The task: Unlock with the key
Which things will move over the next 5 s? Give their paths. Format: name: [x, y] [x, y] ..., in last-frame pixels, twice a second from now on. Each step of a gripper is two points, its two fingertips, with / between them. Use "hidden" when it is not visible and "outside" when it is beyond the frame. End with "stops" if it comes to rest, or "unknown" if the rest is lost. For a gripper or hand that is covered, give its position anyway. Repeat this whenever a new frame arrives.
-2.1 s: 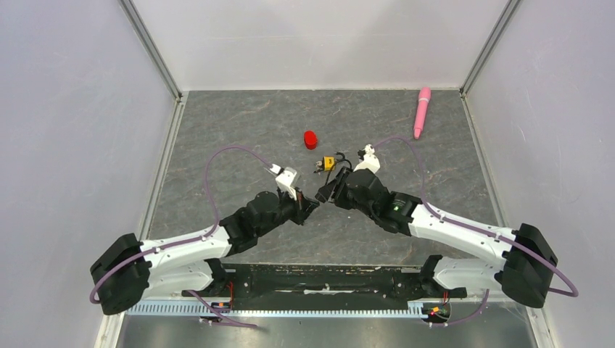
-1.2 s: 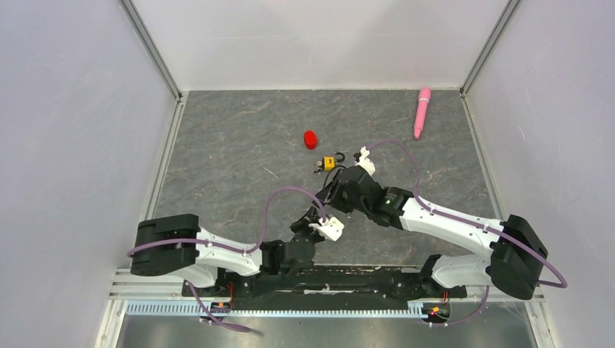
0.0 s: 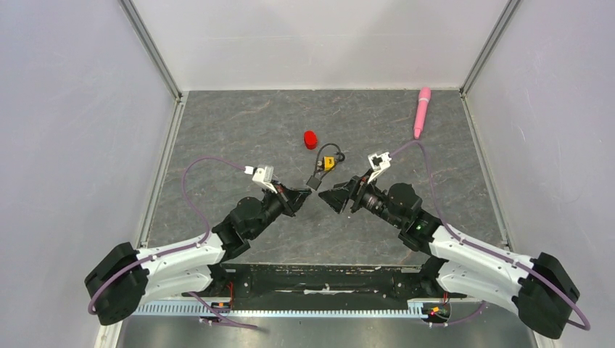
black cable lock: [324, 166] [332, 167] [335, 169] [339, 173] [344, 180] [343, 185] [336, 188] [338, 193] [341, 189] [342, 186] [341, 184]
small silver key: [308, 191] [316, 192] [318, 195] hidden hidden hidden [317, 205] [320, 208] [324, 210] hidden hidden
robot's left gripper: [310, 189]/[310, 189] [318, 190]/[318, 190] [320, 193]/[320, 193] [323, 197]/[323, 197] [325, 204]/[325, 204] [322, 203]/[322, 203] [318, 202]/[318, 202] [321, 203]/[321, 203] [322, 208]/[322, 208] [313, 201]/[331, 212] [319, 188]/[337, 200]
robot's right gripper: [320, 192]/[334, 186] [321, 192]/[330, 189] [320, 189]/[325, 188] [324, 190]/[326, 190] [326, 198]/[328, 199] [326, 192]/[339, 196] [334, 187]/[344, 191] [336, 194]/[340, 196] [340, 190]/[340, 191] stops

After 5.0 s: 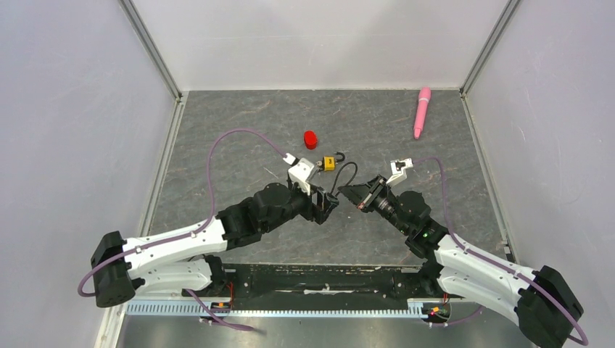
black cable lock: [341, 184] [340, 184] [339, 184] [340, 188] [340, 191] [345, 199] [340, 198] [336, 191] stops
robot's left gripper: [320, 189]/[338, 201] [321, 195]/[337, 206] [327, 198]/[335, 203] [328, 203]/[335, 209] [328, 206]/[336, 212] [321, 226]/[328, 233] [302, 216]/[310, 222] [309, 208]/[317, 213] [310, 203]/[318, 207] [299, 181]/[321, 189] [230, 168]/[258, 168]
robot's right gripper: [340, 187]/[340, 187] [338, 187]/[338, 187] [337, 187]/[337, 187] [344, 189]/[344, 190] [346, 193]/[346, 193] [350, 176]/[351, 176] [362, 170]/[379, 172] [379, 170]/[405, 174] [385, 173]/[413, 177] [406, 171]/[437, 177] [451, 175]/[485, 190]

